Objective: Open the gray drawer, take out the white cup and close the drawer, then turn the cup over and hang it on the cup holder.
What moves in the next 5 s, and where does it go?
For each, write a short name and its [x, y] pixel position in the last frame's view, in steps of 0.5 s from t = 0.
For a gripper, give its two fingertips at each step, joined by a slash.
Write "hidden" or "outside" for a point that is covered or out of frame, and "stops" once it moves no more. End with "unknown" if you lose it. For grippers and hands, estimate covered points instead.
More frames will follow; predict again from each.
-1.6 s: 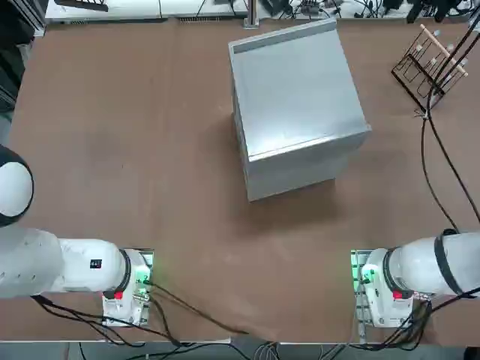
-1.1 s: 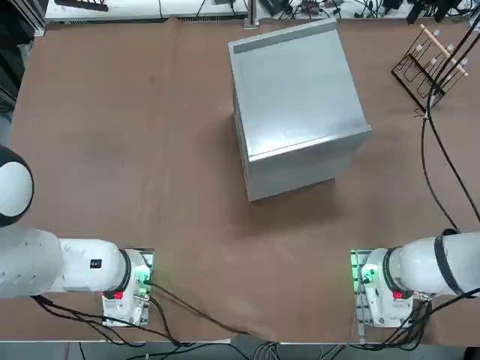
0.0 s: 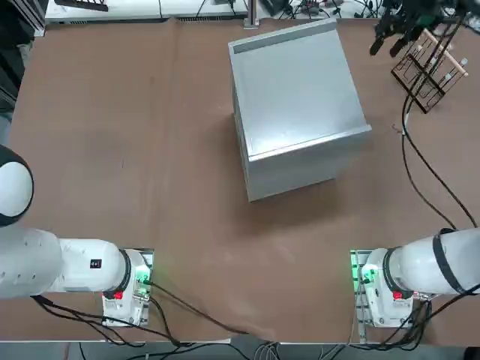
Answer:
gray-fronted wooden drawer: hidden hidden hidden hidden hidden hidden [358, 90] [369, 88] [374, 87] [379, 85] [379, 85]
white cup with black handle: hidden hidden hidden hidden hidden hidden [354, 95] [365, 93] [371, 92] [377, 91] [377, 91]
right gripper: [373, 53]/[393, 56] [360, 64]/[376, 69] [351, 73]/[363, 80] [350, 73]/[361, 82] [349, 73]/[359, 84] [360, 72]/[370, 83] [377, 69]/[386, 80] [390, 66]/[399, 78] [398, 65]/[407, 76] [406, 64]/[414, 74] [396, 49]/[415, 50]

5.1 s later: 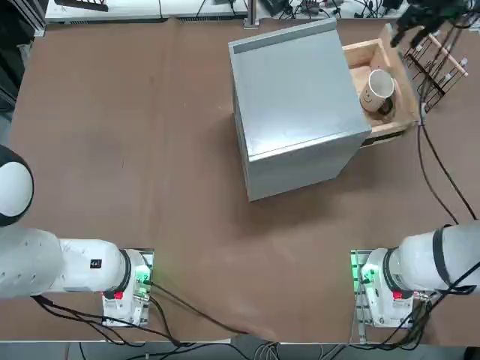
white cup with black handle: [377, 91] [377, 91] [377, 91] [377, 91] [377, 91] [379, 85] [389, 63] [430, 40] [459, 61] [455, 88] [437, 113]
right gripper: [393, 45]/[413, 46] [365, 55]/[386, 56] [359, 70]/[380, 73] [357, 80]/[375, 82] [359, 82]/[373, 83] [364, 78]/[374, 78] [376, 55]/[384, 53] [418, 28]/[427, 25] [447, 51]/[454, 49] [441, 81]/[451, 79] [425, 107]/[433, 106]

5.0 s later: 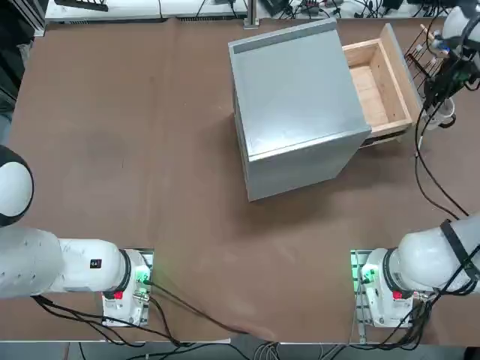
gray-fronted wooden drawer: [379, 85] [379, 85] [379, 85] [379, 85] [379, 85] [379, 85] [370, 87] [358, 89] [346, 92] hidden hidden
white cup with black handle: [437, 113] [429, 119] [421, 124] stops
right gripper: [425, 107]/[433, 106] [421, 112]/[430, 111] [418, 117]/[426, 117] [418, 107]/[428, 112] [418, 97]/[427, 102] [417, 86]/[421, 88] [403, 80]/[406, 82] [384, 77]/[387, 79] [366, 73]/[369, 75] [359, 65]/[363, 67] [357, 56]/[361, 58]

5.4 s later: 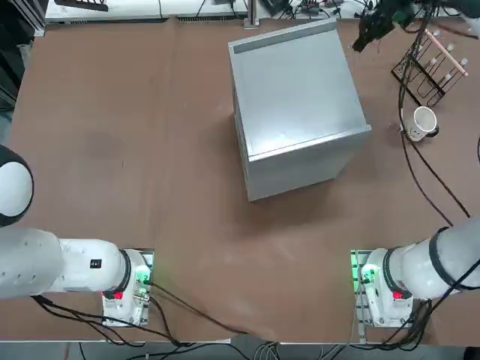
right gripper: [355, 49]/[359, 51] [397, 36]/[404, 37] [439, 37]/[451, 37] outside outside outside outside [442, 117]/[438, 136] [433, 117]/[429, 135] [433, 122]/[427, 136] [431, 128]/[426, 134]

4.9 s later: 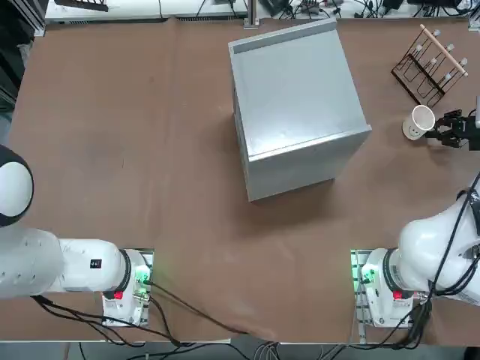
white cup with black handle: [419, 123] [427, 118] [451, 102] [475, 78] [471, 60] [467, 42] [469, 38] [458, 16] [461, 18] [458, 36] [451, 37]
right gripper: [432, 127]/[426, 135] [438, 125]/[434, 129] [445, 121]/[443, 126] outside outside outside outside outside [459, 18]/[461, 24] [457, 33]/[459, 39] [447, 37]/[450, 43]

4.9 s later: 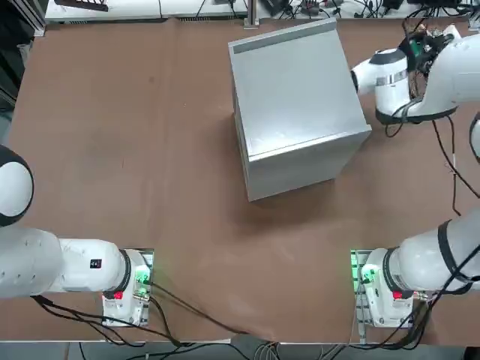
white cup with black handle: [450, 39] [452, 33] [449, 38] [449, 38] [448, 38] [446, 41] [445, 45] [433, 62] [429, 69] stops
right gripper: [447, 38]/[450, 43] [448, 34]/[451, 40] [444, 39]/[447, 45] [443, 39]/[446, 45] [442, 40]/[445, 46] [440, 43]/[444, 49] [439, 45]/[444, 52] [437, 37]/[449, 52] [441, 29]/[454, 47] [452, 27]/[458, 51] outside

